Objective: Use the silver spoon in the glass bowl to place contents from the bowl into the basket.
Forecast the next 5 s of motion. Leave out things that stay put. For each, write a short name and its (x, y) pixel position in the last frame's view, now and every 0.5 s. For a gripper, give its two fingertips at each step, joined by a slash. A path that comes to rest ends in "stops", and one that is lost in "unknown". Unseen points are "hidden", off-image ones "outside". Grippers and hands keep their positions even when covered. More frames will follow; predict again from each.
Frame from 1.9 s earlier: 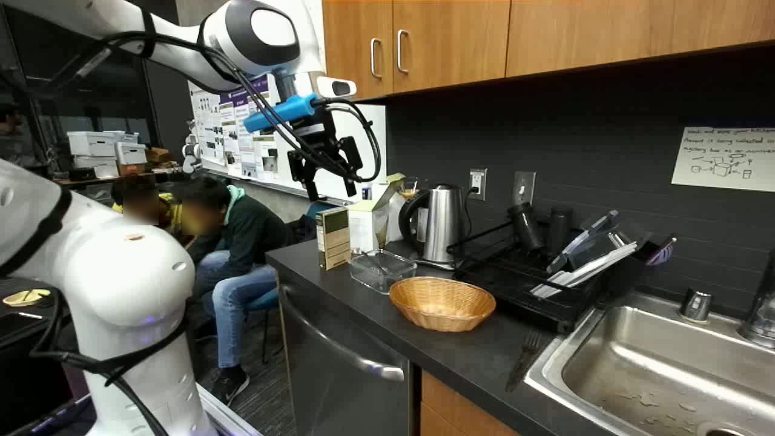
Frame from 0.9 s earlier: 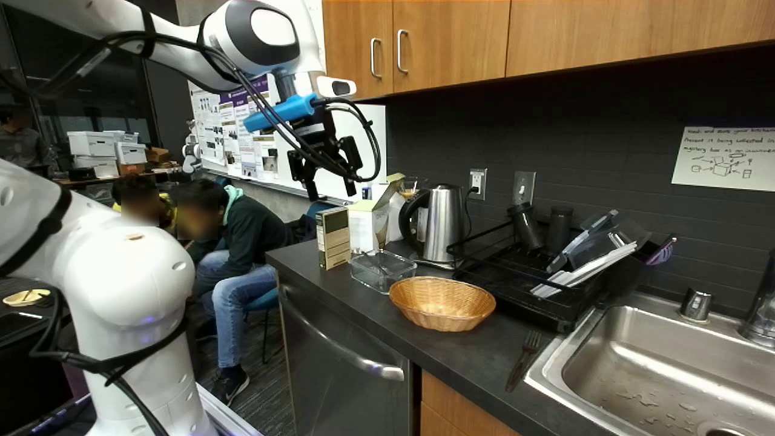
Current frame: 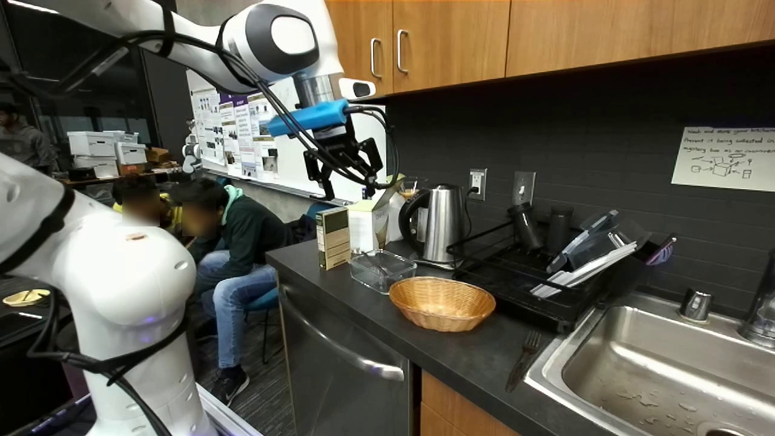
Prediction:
gripper: (372, 196)/(334, 200) (383, 200)/(344, 205) (380, 203)/(342, 210) (377, 208)/(341, 216) (377, 215)/(342, 224) (374, 222)/(341, 232) (377, 228)/(346, 239) (383, 230)/(354, 242) (385, 229)/(358, 243) (383, 233)/(357, 247) (383, 240)/(358, 254)

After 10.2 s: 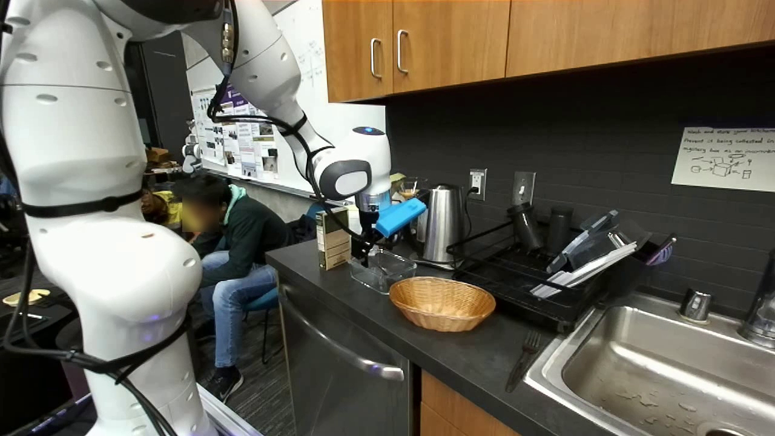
gripper: (388, 250)/(366, 266) (388, 249)/(366, 264) (389, 247)/(368, 263) (387, 248)/(367, 263) (387, 250)/(366, 264) (385, 251)/(365, 265) (383, 252)/(363, 266) (382, 255)/(361, 268) (378, 261)/(364, 270) (375, 266)/(367, 271) (373, 268)/(369, 270)

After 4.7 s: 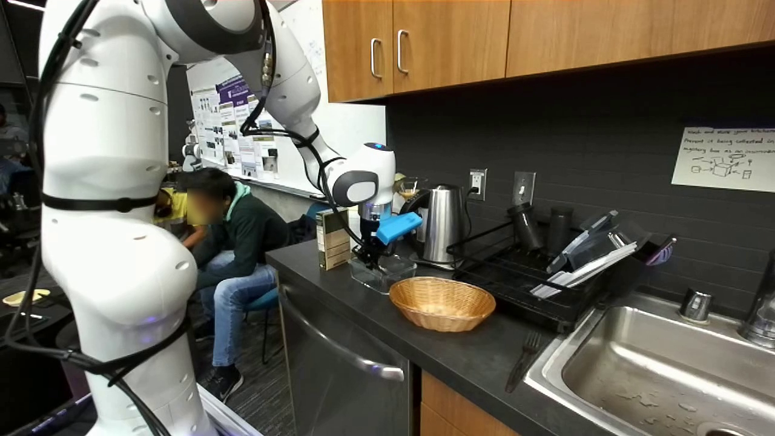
silver utensil: (383, 271) (383, 271) (384, 270) (385, 266) (386, 260) (387, 255) (387, 251) (387, 248) (392, 253) (396, 257) (399, 262)
gripper: (373, 268)/(369, 270) (373, 268)/(370, 270) (373, 265)/(370, 267) (374, 259)/(370, 261) (374, 253)/(370, 254) (373, 247)/(369, 249) (372, 242)/(367, 244) (373, 240)/(368, 241) (375, 242)/(370, 243) (379, 247)/(374, 248) (381, 253)/(376, 254)

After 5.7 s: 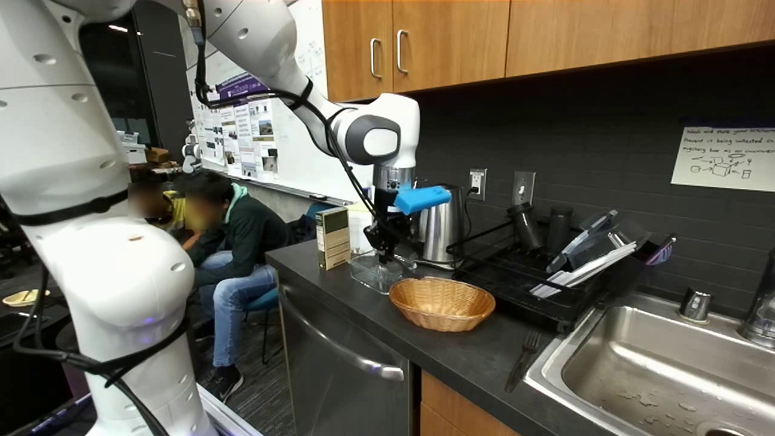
silver utensil: (403, 269) (411, 273) (417, 276) (416, 275) (413, 276) (411, 281) (411, 289) (414, 292) (421, 292) (414, 297) (411, 299)
gripper: (388, 261)/(384, 263) (394, 266)/(390, 268) (399, 269)/(395, 271) (396, 265)/(392, 268) (393, 265)/(390, 268) (390, 271)/(387, 274) (390, 280)/(387, 283) (393, 284)/(390, 287) (401, 281)/(398, 284) (404, 282)/(398, 288) (413, 270)/(398, 284)

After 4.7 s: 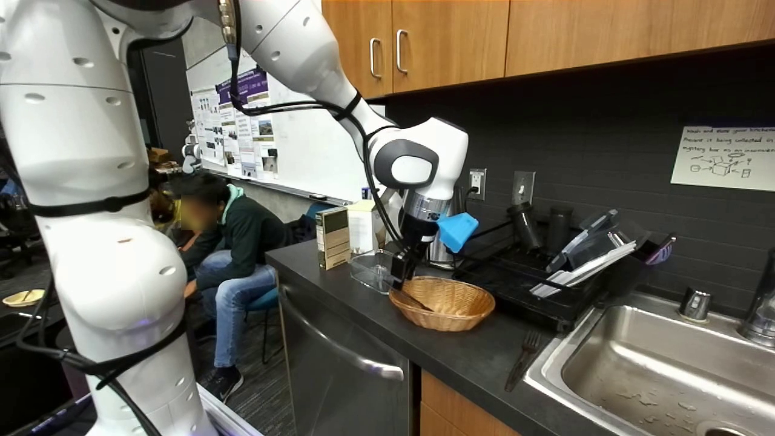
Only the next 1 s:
gripper: (406, 280)/(398, 288) (415, 262)/(399, 278) (414, 251)/(393, 264)

